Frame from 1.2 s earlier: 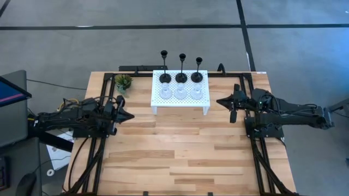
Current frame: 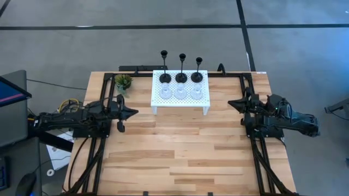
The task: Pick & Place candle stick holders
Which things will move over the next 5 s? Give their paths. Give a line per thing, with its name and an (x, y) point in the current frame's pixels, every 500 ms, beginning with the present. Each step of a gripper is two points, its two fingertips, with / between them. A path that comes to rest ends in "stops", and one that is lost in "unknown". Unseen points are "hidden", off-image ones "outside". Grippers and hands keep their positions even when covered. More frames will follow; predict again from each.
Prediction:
robot's right gripper: (228, 102)/(228, 102) (228, 102)/(228, 102) (228, 102)/(228, 102) (228, 103)/(228, 103) (228, 102)/(228, 102) (221, 107)/(221, 107) (220, 110)/(220, 110) stops

